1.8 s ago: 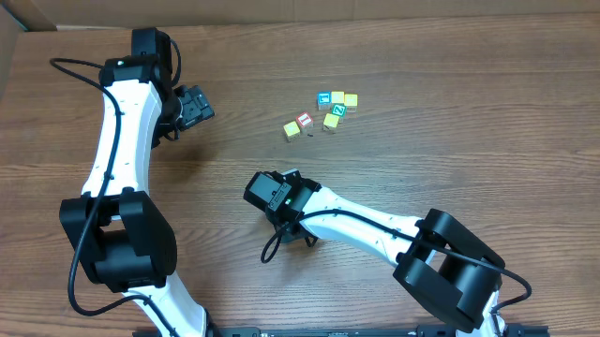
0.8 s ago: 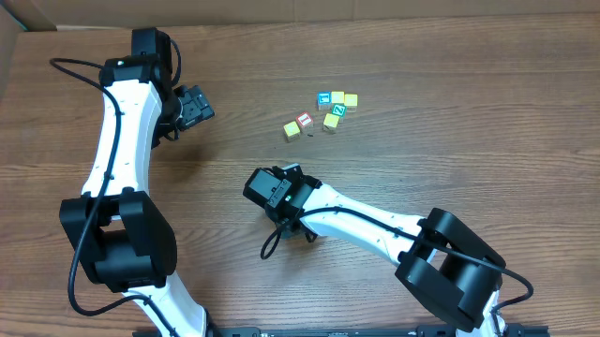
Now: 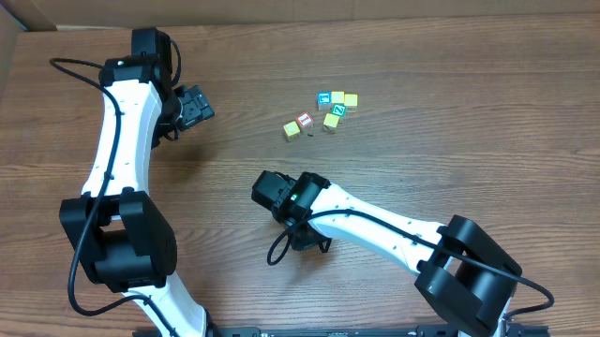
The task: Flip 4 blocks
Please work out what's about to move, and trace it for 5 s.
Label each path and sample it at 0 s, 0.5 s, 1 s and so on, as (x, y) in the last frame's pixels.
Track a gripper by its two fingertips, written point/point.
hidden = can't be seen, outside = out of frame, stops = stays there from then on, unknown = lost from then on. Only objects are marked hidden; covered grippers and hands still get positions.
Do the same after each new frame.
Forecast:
robot's right gripper: (318, 233)/(318, 233) (321, 237)/(321, 237) (316, 235)/(316, 235) (316, 232)/(316, 232) (317, 229)/(317, 229) (315, 231)/(315, 231) (284, 217)/(284, 217) (301, 219)/(301, 219) (307, 219)/(307, 218) (302, 214)/(303, 214) (306, 210)/(307, 210)

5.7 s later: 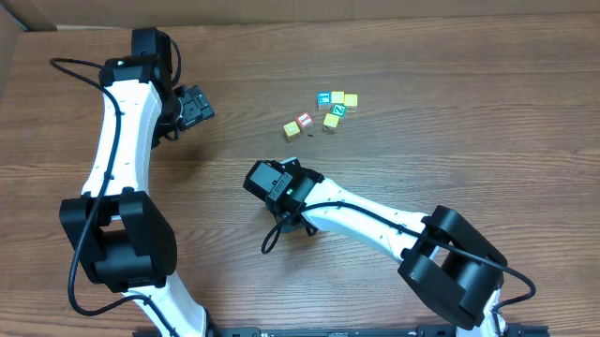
robot's right gripper: (303, 211)/(303, 211) (305, 211)/(305, 211) (304, 209)/(304, 208) (303, 210)/(303, 209) (305, 214)/(306, 214) (305, 210)/(307, 210) (307, 139)/(327, 139) (329, 103)/(352, 107) (307, 116)/(332, 116) (322, 122)/(341, 124) (324, 123)/(339, 125)

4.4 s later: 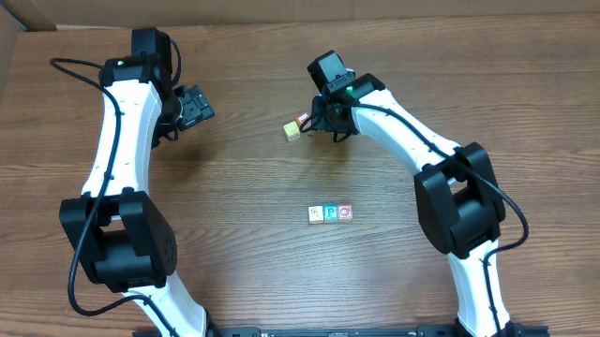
yellow block: hidden hidden hidden (332, 129) (346, 139) (357, 153) (342, 170) (317, 181) hidden hidden (290, 219)
robot's right gripper: (320, 121)/(341, 123) (324, 123)/(339, 125) (323, 122)/(342, 124) (327, 126)/(338, 128) (342, 126)/(353, 128) (357, 155)/(368, 156) (346, 164)/(356, 165) (286, 201)/(296, 198) (285, 218)/(294, 216) (283, 221)/(305, 214) (339, 140)/(386, 143)

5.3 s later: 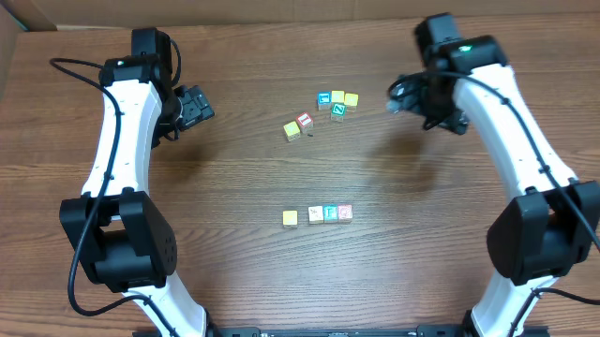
robot's left gripper: (162, 141)/(202, 119) (162, 141)/(202, 119) (144, 120)/(185, 98) (232, 143)/(251, 133) (282, 171)/(286, 171) (260, 203)/(260, 203) (265, 209)/(265, 209) (268, 209)/(268, 209) (269, 218)/(269, 218) (278, 217)/(278, 217) (279, 219)/(279, 219)
robot's right gripper: (400, 109)/(445, 124) (435, 95)/(478, 117) stops

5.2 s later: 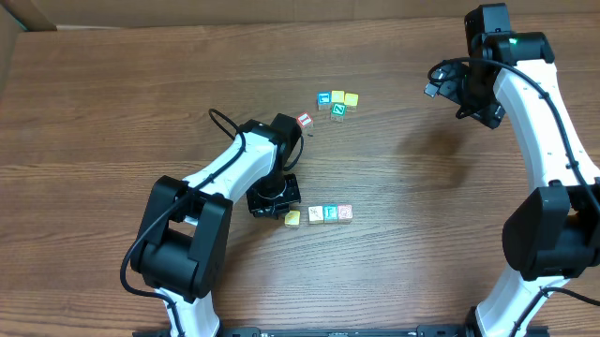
yellow block: (292, 219) (295, 218) (298, 218) (300, 217) (302, 216) stops
robot's left gripper: (279, 218)/(279, 218) (277, 226)/(278, 226) (285, 223)/(285, 223) (288, 216)/(288, 216) (291, 213)/(291, 213) stops

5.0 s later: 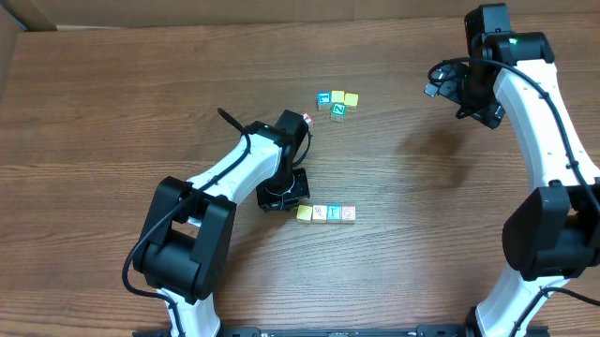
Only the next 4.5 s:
robot's left gripper: (292, 209)/(292, 209) (291, 209)/(292, 209) (289, 212)/(289, 212) (289, 218)/(289, 218) (290, 219)/(290, 219) (293, 220)/(293, 220) (291, 218)/(291, 218) (258, 194)/(258, 193) (272, 208)/(272, 208) (287, 212)/(287, 212)
robot's right gripper: (435, 95)/(478, 116) (435, 95)/(478, 116) (434, 81)/(476, 104) (418, 74)/(457, 98) (421, 124)/(442, 136) (400, 174)/(413, 179) (389, 202)/(389, 202) (405, 182)/(405, 182) (389, 202)/(389, 202) (372, 208)/(372, 208)

